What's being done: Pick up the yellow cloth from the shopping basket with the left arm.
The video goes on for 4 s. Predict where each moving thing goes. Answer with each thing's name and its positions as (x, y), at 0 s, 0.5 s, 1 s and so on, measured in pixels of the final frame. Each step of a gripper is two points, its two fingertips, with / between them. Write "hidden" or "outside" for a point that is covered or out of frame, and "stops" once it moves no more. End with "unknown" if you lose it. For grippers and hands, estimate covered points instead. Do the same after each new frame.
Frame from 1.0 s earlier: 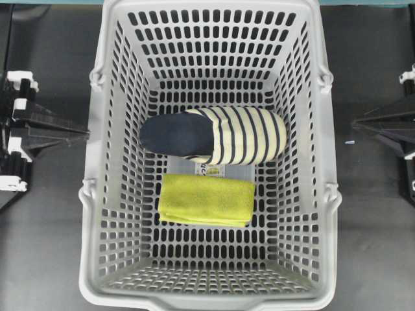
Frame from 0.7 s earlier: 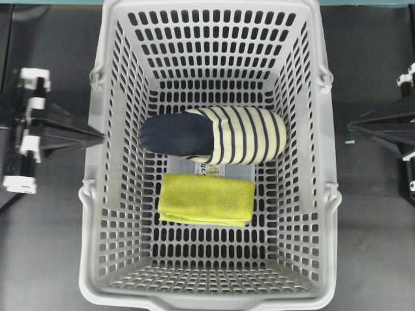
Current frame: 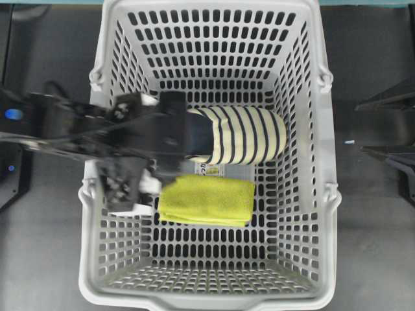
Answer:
yellow cloth: (206, 200) (206, 200) (204, 202) (201, 197) (200, 177) (200, 167) (199, 163) stops
robot's left gripper: (192, 157)/(189, 186) (228, 180)/(222, 226) (219, 191)/(215, 218) (231, 189)/(230, 203) (229, 162)/(226, 179) (228, 152)/(226, 168) (229, 148)/(228, 163) (226, 150)/(225, 165) (224, 152)/(222, 168)
robot's right gripper: (372, 170)/(367, 116) (374, 168)/(369, 115) (376, 168)/(371, 115) (376, 168)/(370, 115) (376, 168)/(371, 115) (376, 169)/(371, 115) (379, 166)/(374, 112) (380, 165)/(375, 111) (385, 165)/(379, 111)

